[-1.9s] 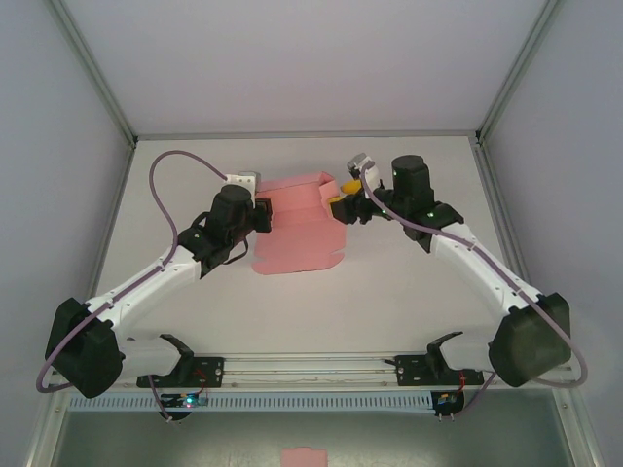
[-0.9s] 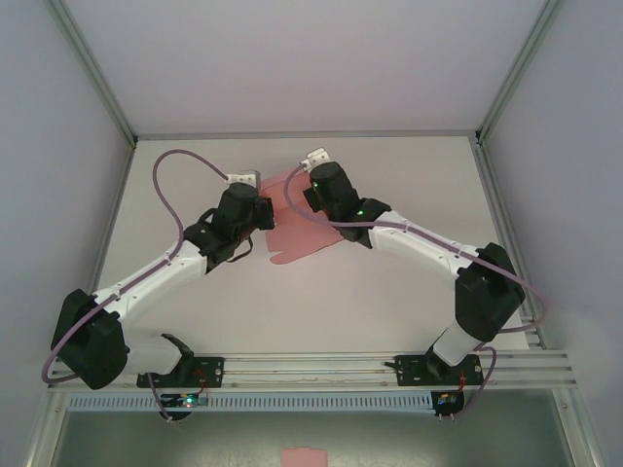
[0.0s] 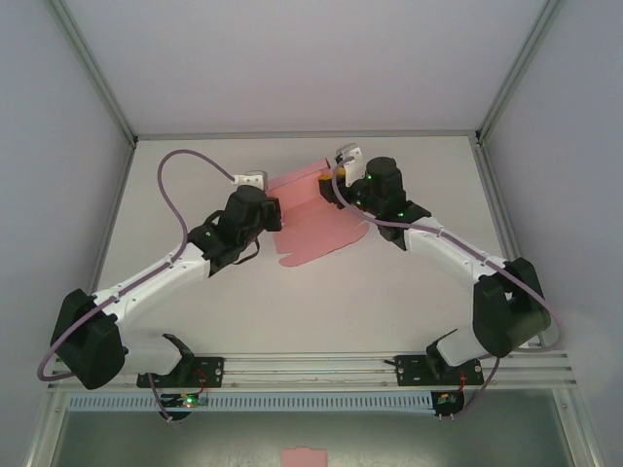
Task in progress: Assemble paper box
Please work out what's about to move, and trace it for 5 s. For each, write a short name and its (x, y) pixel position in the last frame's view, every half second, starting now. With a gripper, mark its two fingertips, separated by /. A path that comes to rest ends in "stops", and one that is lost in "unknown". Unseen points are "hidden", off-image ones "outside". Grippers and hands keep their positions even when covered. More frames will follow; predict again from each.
pink paper box: (311, 212) (311, 215) (311, 218) (311, 218) (315, 210) (317, 204) (317, 203) (317, 195) (318, 190) (317, 197) (313, 216)
robot's right gripper: (321, 177)/(331, 171) (331, 185)/(353, 170) (332, 200)/(344, 189) (325, 192)/(331, 187) (325, 177)/(325, 177) (332, 164)/(332, 164) (321, 170)/(322, 169) (322, 163)/(323, 163) (324, 146)/(324, 145) (319, 159)/(332, 151) (308, 186)/(337, 161)

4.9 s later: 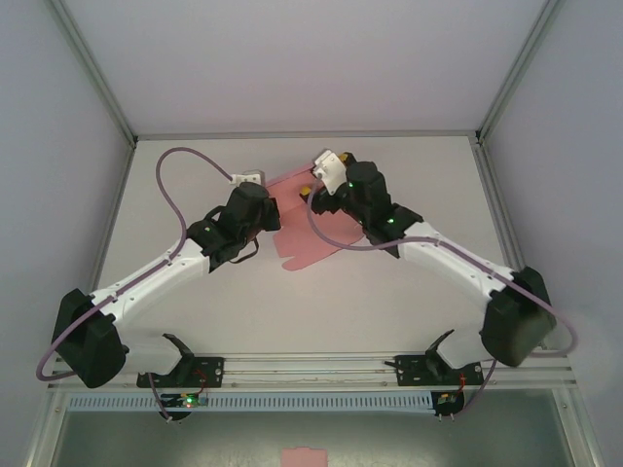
pink paper box: (312, 216) (314, 217) (317, 221) (317, 212) (319, 196) (312, 209) (311, 228) (309, 251) (301, 269) (304, 268) (304, 264)
robot's left gripper: (273, 203)/(274, 202) (275, 204)/(276, 204) (279, 206)/(280, 206) (278, 209)/(279, 209) (279, 199)/(280, 198) (267, 209)/(268, 209) (272, 211)/(273, 211) (293, 223)/(294, 224) (304, 241)/(304, 243) (312, 230)/(312, 244) (315, 196)/(322, 232)
robot's right gripper: (306, 185)/(334, 160) (346, 182)/(368, 165) (329, 191)/(337, 181) (329, 172)/(330, 172) (328, 154)/(328, 154) (305, 177)/(311, 171) (310, 191)/(339, 165) (375, 196)/(408, 189) (389, 205)/(422, 204) (391, 207)/(424, 207) (379, 214)/(410, 205)

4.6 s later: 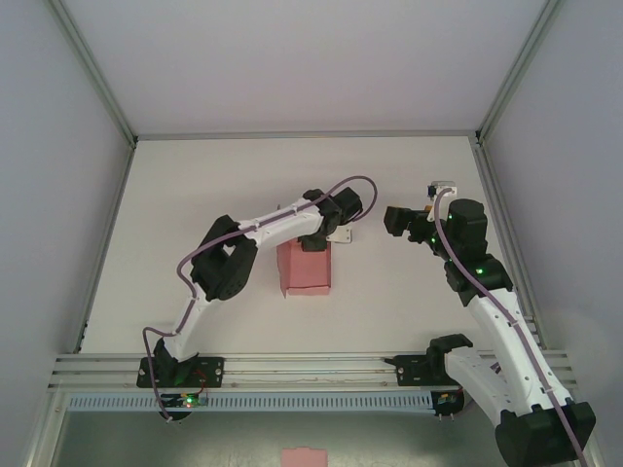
pink paper box: (305, 267) (304, 263) (303, 260) (308, 270) (305, 277) (295, 269) (297, 246) (296, 241) (296, 240) (298, 239) (302, 232)
robot's left gripper: (312, 228)/(313, 243) (309, 186)/(322, 224) (193, 206)/(234, 209) (188, 229)/(228, 226) (193, 228)/(232, 227) (196, 227)/(235, 227) (201, 220)/(240, 222) (235, 222)/(265, 238) (252, 209)/(271, 227) (262, 219)/(271, 227) (270, 220)/(271, 220)
robot's right gripper: (391, 207)/(424, 207) (369, 218)/(397, 202) (305, 214)/(293, 179) (291, 238)/(276, 221) (290, 230)/(288, 227) (297, 220)/(297, 220) (337, 208)/(337, 208) (341, 217)/(350, 205) (332, 236)/(343, 216) (326, 224)/(331, 215) (325, 218)/(326, 218)

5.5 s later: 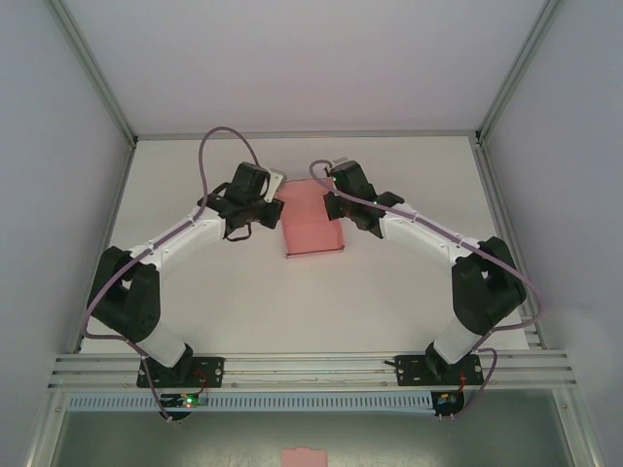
pink paper box: (310, 217) (308, 211) (307, 224) (303, 234) (300, 245) (297, 248) (295, 250) (296, 252) stops
robot's left gripper: (279, 206)/(280, 206) (283, 197)/(284, 197) (287, 213)/(287, 213) (272, 238)/(289, 240) (245, 232)/(277, 232) (249, 234)/(280, 224) (259, 244)/(280, 236) (265, 244)/(280, 238) (267, 244)/(281, 239) (269, 241)/(279, 237) (270, 237)/(277, 235)
robot's right gripper: (336, 195)/(337, 194) (332, 195)/(333, 195) (334, 214)/(335, 214) (330, 227)/(331, 227) (329, 231)/(329, 230) (324, 234)/(325, 233) (317, 252)/(328, 244) (319, 273)/(343, 254) (314, 230)/(331, 225) (314, 242)/(319, 241) (313, 240)/(328, 238)

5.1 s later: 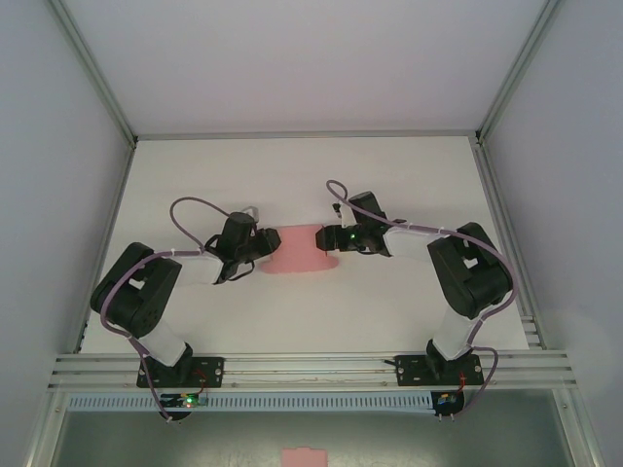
pink paper box: (300, 249) (302, 256) (298, 255) (297, 250) (311, 230) (323, 216) (318, 224) (311, 236) (305, 251) (304, 260) (306, 257)
robot's left gripper: (273, 239)/(280, 237) (276, 244)/(280, 242) (277, 244)/(279, 243) (271, 240)/(277, 238) (274, 195)/(302, 218) (307, 215)/(311, 255) (300, 215)/(303, 236) (296, 227)/(299, 243) (289, 251)/(291, 265) stops
robot's right gripper: (316, 241)/(331, 240) (317, 248)/(335, 252) (309, 253)/(322, 260) (310, 245)/(315, 249) (334, 217)/(339, 222) (336, 213)/(338, 222) (335, 214)/(337, 224) (370, 185)/(387, 195) (338, 233)/(354, 220) (329, 242)/(339, 233) (330, 235)/(331, 235)

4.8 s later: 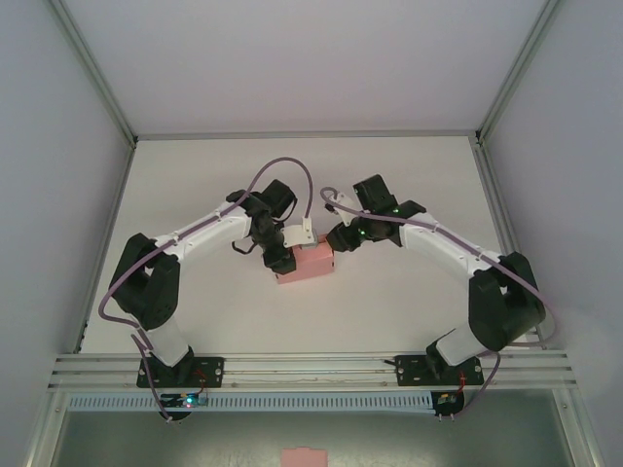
pink paper box: (305, 260) (308, 253) (309, 248) stops
robot's left gripper: (292, 254)/(295, 267) (296, 249)/(299, 261) (297, 245)/(300, 256) stops
robot's right gripper: (328, 239)/(334, 234) (332, 230)/(332, 230) (333, 223)/(333, 223) (334, 220)/(335, 220) (339, 214)/(347, 221) (342, 220)/(354, 222) (340, 227)/(349, 225) (339, 227)/(344, 226) (338, 229)/(339, 229) (334, 229)/(334, 229) (331, 227)/(332, 227)

